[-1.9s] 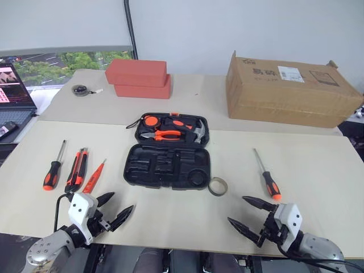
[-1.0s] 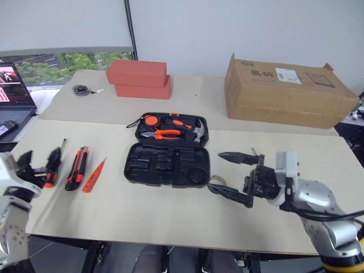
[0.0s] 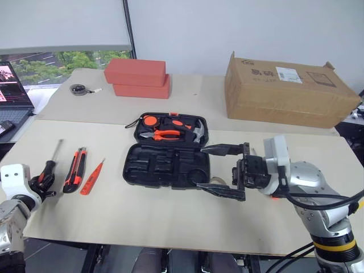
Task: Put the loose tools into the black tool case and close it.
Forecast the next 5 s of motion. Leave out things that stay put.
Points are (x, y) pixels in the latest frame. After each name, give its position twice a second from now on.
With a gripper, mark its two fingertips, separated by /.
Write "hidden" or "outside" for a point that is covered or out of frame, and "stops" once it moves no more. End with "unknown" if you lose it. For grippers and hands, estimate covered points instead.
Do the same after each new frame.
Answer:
black and orange screwdriver: (49, 167) (76, 107) (162, 142) (160, 147) (161, 149) (162, 151) (163, 151) (164, 151) (165, 151) (164, 151) (162, 150)
orange voltage tester pen: (92, 179) (100, 174) (93, 178) (93, 178) hidden hidden hidden hidden hidden hidden hidden
orange and black utility knife: (75, 171) (84, 166) hidden hidden hidden (75, 171) (76, 170) stops
left gripper: (41, 177)/(53, 174) (68, 112)/(81, 116) (154, 137)/(154, 146) (154, 143)/(153, 150) (161, 142)/(160, 147) (169, 138)/(168, 142) (167, 145)/(166, 149) (169, 144)/(168, 147) (171, 147)/(170, 150) stops
right gripper: (200, 150)/(196, 184) (222, 147)/(214, 178) (241, 152)/(227, 179) (242, 149)/(227, 174) (241, 149)/(225, 174) (238, 150)/(223, 176) (239, 151)/(224, 177) (241, 153)/(226, 178) stops

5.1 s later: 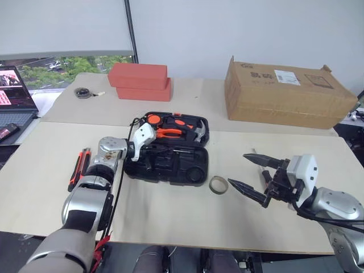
black and orange screwdriver: (162, 150) (162, 149) (162, 148) (160, 148) (158, 148) stops
black and orange screwdriver: (268, 177) (268, 177) (267, 175) (244, 157) (197, 141) (177, 151) (171, 156) stops
orange voltage tester pen: hidden hidden (96, 179) (92, 181) (89, 182) stops
orange and black utility knife: (79, 169) hidden (79, 171) (75, 173) (72, 174) (71, 175) (69, 176) (69, 176) (69, 176) (71, 173) (71, 172)
black tool case: (169, 149) (168, 149) (169, 148) (167, 148) (164, 148) (163, 148) stops
left gripper: (171, 148)/(169, 151) (173, 122)/(171, 137) (173, 136)/(167, 161) (156, 146)/(153, 172) (126, 144)/(135, 167) (114, 147)/(126, 168) (114, 146)/(126, 167) (112, 146)/(124, 165) (102, 147)/(117, 164) (78, 168)/(104, 173) (80, 177)/(105, 181)
right gripper: (243, 155)/(227, 179) (271, 168)/(250, 180) (277, 178)/(262, 184) (255, 163)/(246, 169) (209, 141)/(205, 150) (186, 140)/(188, 150) (175, 127)/(187, 138) (165, 152)/(165, 156) (164, 151)/(165, 155) (184, 133)/(181, 158) (188, 139)/(188, 165)

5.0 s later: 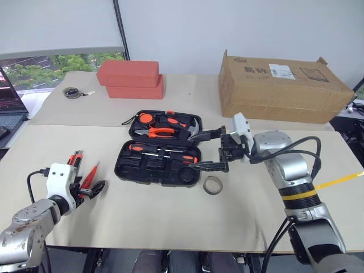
orange voltage tester pen: (88, 181) (88, 176) (122, 144) (138, 154) (141, 158) (142, 157) (141, 158) (143, 159) (144, 159) (144, 159) (147, 158)
left gripper: (80, 177)/(105, 181) (83, 176)/(93, 176) (118, 142)/(122, 150) (134, 150)/(133, 158) (140, 153)/(138, 162) (144, 138)/(144, 155) (146, 124)/(148, 146) (146, 141)/(146, 153) (146, 155)/(144, 159) (120, 143)/(129, 147) (66, 172)/(86, 168)
right gripper: (188, 139)/(188, 165) (191, 139)/(192, 167) (194, 135)/(194, 163) (199, 133)/(197, 161) (201, 133)/(198, 161) (201, 133)/(198, 161) (199, 134)/(197, 162) (199, 136)/(196, 163) (198, 138)/(195, 164) (198, 137)/(194, 164) (191, 139)/(189, 166)

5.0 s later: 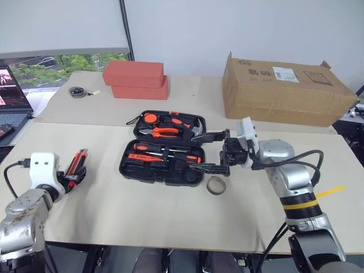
orange and black utility knife: (74, 171) (66, 171) (117, 134) (142, 169) (145, 169) (147, 172) (148, 175) stops
left gripper: (66, 172)/(86, 168) (59, 175)/(75, 172) (113, 132)/(123, 142) (134, 165)/(134, 176) (138, 163)/(136, 175) (147, 146)/(143, 169) (158, 149)/(152, 172) (162, 165)/(160, 169) (164, 166)/(162, 170) (165, 167)/(163, 171) (159, 149)/(159, 158)
right gripper: (191, 139)/(189, 166) (191, 139)/(189, 166) (194, 139)/(192, 166) (200, 139)/(196, 166) (201, 138)/(196, 165) (201, 138)/(196, 165) (200, 138)/(195, 165) (201, 137)/(196, 164) (201, 137)/(196, 163) (201, 138)/(197, 165) (210, 162)/(205, 189)

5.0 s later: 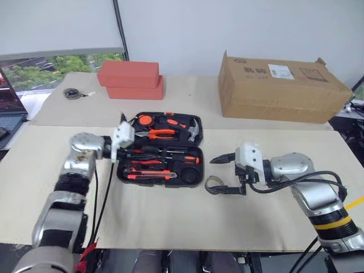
black and orange screwdriver: (155, 151) (158, 151) (158, 151) (157, 151) (158, 151) (158, 151) (154, 151) (152, 155) (152, 158) (154, 158) (160, 158)
black and orange screwdriver: (174, 158) (176, 159) (176, 159) (175, 159) (176, 159) (176, 159) (173, 159) (171, 161) (172, 162) (173, 162) (179, 164)
orange voltage tester pen: (144, 161) (146, 161) (146, 161) (146, 161) (146, 161) (146, 161) (142, 162) (141, 167) (142, 170) (143, 170) (149, 170)
orange and black utility knife: (148, 175) (151, 175) (151, 175) (150, 175) (151, 175) (151, 175) (147, 176) (148, 180) (150, 183) (152, 183) (157, 183)
roll of tape: (214, 185) (216, 185) (214, 187) (202, 172) (192, 176) (192, 176) (189, 177) (190, 177) (192, 177) (194, 177) (200, 180)
left gripper: (159, 149)/(159, 158) (160, 167)/(152, 194) (161, 168)/(154, 198) (151, 167)/(150, 195) (145, 165)/(147, 194) (135, 152)/(141, 177) (116, 123)/(131, 131) (122, 127)/(131, 131) (124, 130)/(130, 133) (125, 133)/(127, 137) (130, 130)/(132, 134)
right gripper: (210, 162)/(205, 189) (205, 181)/(206, 208) (210, 189)/(209, 195) (201, 175)/(198, 180) (189, 172)/(189, 183) (191, 143)/(183, 165) (208, 129)/(192, 131) (200, 130)/(192, 133) (196, 130)/(193, 133) (197, 129)/(193, 133) (206, 130)/(203, 134)

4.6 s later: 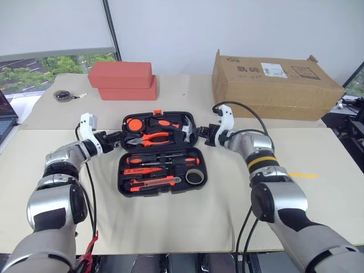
black and orange screwdriver: (154, 158) (162, 158) (170, 159) (170, 160) hidden hidden hidden hidden hidden hidden hidden
black and orange screwdriver: (173, 162) (181, 164) (189, 167) (188, 168) hidden hidden hidden hidden hidden hidden hidden
orange voltage tester pen: (143, 170) (151, 170) (159, 170) (159, 170) hidden hidden hidden hidden hidden hidden hidden
orange and black utility knife: (152, 183) (159, 183) (166, 184) (164, 184) hidden hidden hidden hidden hidden hidden hidden
roll of tape: (194, 177) (201, 181) (209, 184) (207, 187) hidden hidden hidden hidden hidden hidden hidden
black tool case: (162, 154) (170, 152) (178, 150) (179, 160) (182, 173) (181, 164) (178, 153) (175, 144) stops
left gripper: (125, 133)/(127, 137) (132, 129)/(133, 134) (138, 126)/(139, 130) (131, 133)/(135, 142) (119, 136)/(130, 156) (137, 126)/(149, 145) (155, 124)/(167, 143) (169, 122)/(181, 142) stops
right gripper: (197, 129)/(193, 133) (208, 131)/(206, 135) (220, 132)/(218, 136) (225, 157)/(224, 166) (229, 197)/(231, 218) (211, 190)/(211, 208) (200, 175)/(195, 186) (190, 162)/(182, 167) (186, 159)/(182, 161) (185, 164)/(177, 165) (194, 159)/(188, 164)

